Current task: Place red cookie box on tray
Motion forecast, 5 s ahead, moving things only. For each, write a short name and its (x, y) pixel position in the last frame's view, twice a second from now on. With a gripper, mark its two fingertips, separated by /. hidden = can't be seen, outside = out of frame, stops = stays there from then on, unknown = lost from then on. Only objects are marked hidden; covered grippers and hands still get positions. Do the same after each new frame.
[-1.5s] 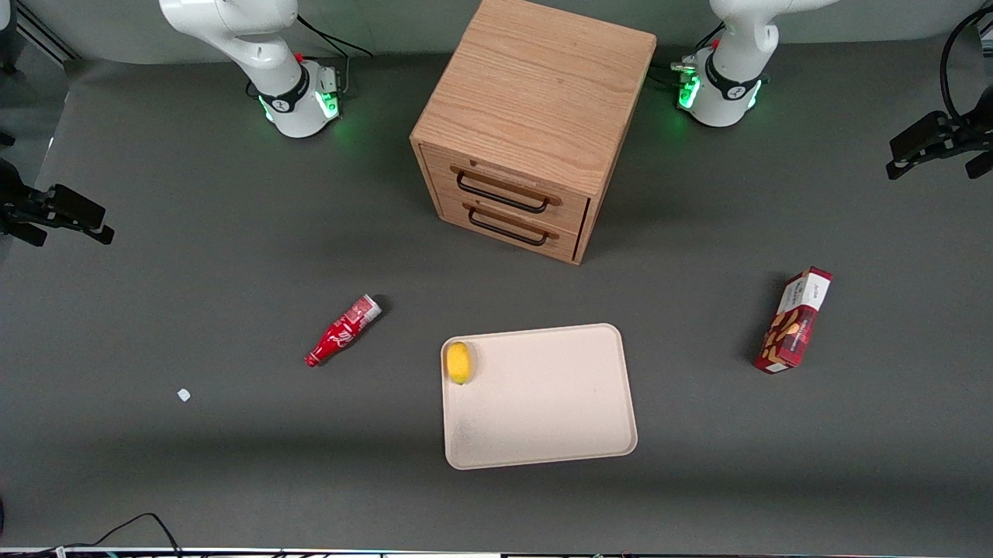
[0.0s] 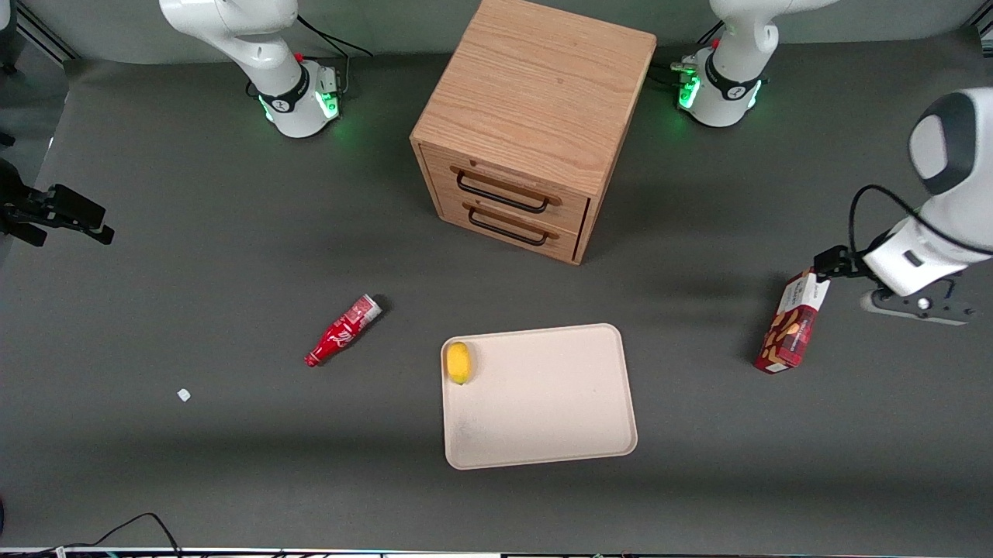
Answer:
red cookie box: (794, 321) (794, 321) (794, 321) (794, 321) (794, 321) (793, 322) (810, 317) (764, 317) (665, 340) (619, 361) (614, 369)
gripper: (820, 277)/(877, 285) (793, 286)/(843, 298) (782, 308)/(829, 324) (777, 315)/(821, 330) (781, 319)/(801, 326) (785, 322)/(793, 325) (811, 318)/(820, 321) (757, 319)/(767, 320) (652, 351)/(661, 350) (609, 366)/(617, 366) (609, 373)/(616, 372)

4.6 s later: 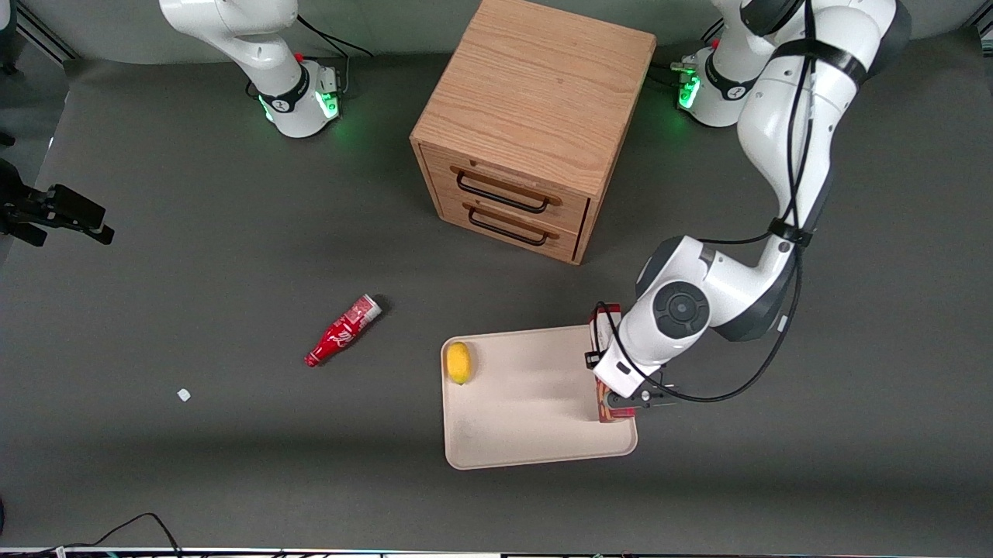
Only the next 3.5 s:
gripper: (607, 367)/(615, 366) (610, 374)/(618, 373) (602, 379)/(626, 377) (593, 383)/(637, 379) (631, 389)/(679, 380) (727, 319)/(782, 310) (793, 264)/(853, 256) (820, 234)/(881, 223)

